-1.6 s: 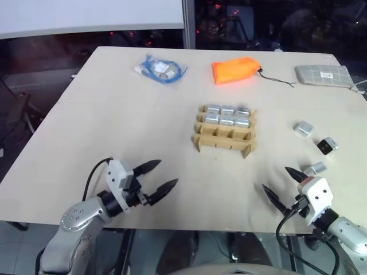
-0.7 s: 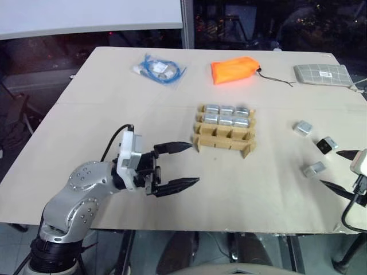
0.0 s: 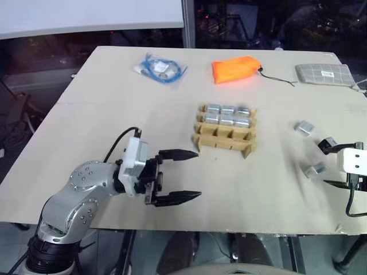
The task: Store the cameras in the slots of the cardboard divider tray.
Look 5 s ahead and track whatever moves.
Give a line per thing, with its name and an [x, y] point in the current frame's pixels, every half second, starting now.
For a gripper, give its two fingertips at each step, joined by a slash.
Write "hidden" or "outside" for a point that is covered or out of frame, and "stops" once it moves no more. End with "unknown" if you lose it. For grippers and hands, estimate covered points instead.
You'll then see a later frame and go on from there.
small silver camera: [315, 170] [273, 150] [232, 131] [207, 121] [206, 125] [206, 130] stops
small silver and black camera: [327, 146] hidden hidden hidden hidden hidden hidden hidden [324, 144] [301, 138] [213, 121]
left gripper: [198, 155]/[202, 193] [176, 153]/[185, 184] [153, 151]/[169, 175] [139, 151]/[159, 172] [140, 151]/[160, 172] [140, 151]/[161, 171] [152, 148]/[171, 172] [172, 142]/[187, 171] [184, 142]/[196, 175] [182, 151]/[191, 186] [166, 153]/[178, 185]
right gripper: [322, 150]/[323, 180] [279, 137]/[276, 159] [235, 123]/[230, 137] [209, 115]/[203, 125] [213, 116]/[208, 131] [216, 116]/[213, 137] [237, 117]/[234, 137] [291, 130]/[286, 142] [325, 138]/[317, 146] [304, 133]/[295, 142] [215, 116]/[209, 127]

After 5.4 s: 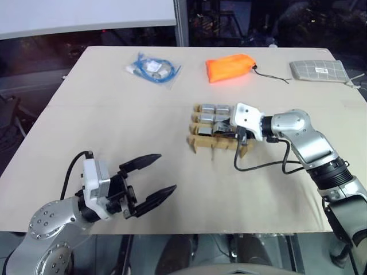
small silver and black camera: [221, 128] [222, 131] [222, 133] [222, 133] [222, 133] [222, 133] [222, 133] [222, 133] [223, 133] [225, 133] [227, 133]
small silver camera: hidden hidden hidden hidden [301, 126] [299, 124] [292, 121] [255, 121] [233, 119] [231, 109] [235, 114]
left gripper: [161, 155]/[177, 185] [161, 154]/[177, 185] [163, 152]/[178, 183] [170, 148]/[184, 179] [174, 146]/[188, 176] [174, 145]/[188, 176] [180, 139]/[192, 166] [210, 125]/[213, 136] [230, 116]/[228, 118] [227, 105]/[230, 109] [232, 108]/[236, 116]
right gripper: [222, 122]/[216, 134] [224, 125]/[219, 137] [236, 110]/[232, 133] [280, 116]/[270, 127] [305, 121]/[291, 124] [304, 121]/[290, 125] [297, 118]/[284, 126] [259, 114]/[250, 131] [241, 112]/[232, 136] [262, 119]/[245, 144] [285, 128]/[260, 153]

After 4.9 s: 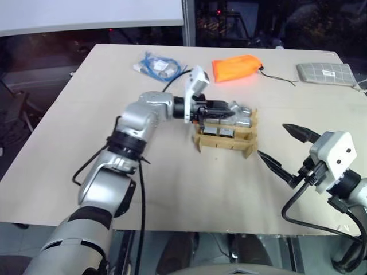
small silver camera: [234, 112] [242, 121] [245, 125] [244, 134] [244, 136] [245, 136] [243, 134] stops
left gripper: [230, 105]/[235, 113] [239, 116]/[242, 126] [243, 119]/[246, 129] [242, 115]/[246, 136] [230, 104]/[236, 128] [237, 110]/[240, 136] [235, 97]/[241, 122] [204, 101]/[217, 122] [169, 132]/[180, 157] [158, 150]/[167, 178] [161, 149]/[171, 177]
right gripper: [282, 125]/[257, 150] [299, 142]/[272, 165] [305, 142]/[276, 165] [301, 142]/[272, 164] [300, 128]/[276, 149] [295, 131]/[274, 153] [290, 130]/[270, 153] [271, 123]/[255, 148] [254, 120]/[243, 144] [249, 119]/[240, 143] [248, 118]/[240, 140]

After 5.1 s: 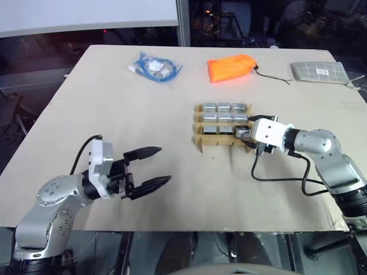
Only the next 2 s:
right gripper: [247, 118]/[240, 140] [246, 116]/[240, 138] [244, 122]/[238, 134] [242, 125]/[240, 136] [240, 124]/[241, 137]

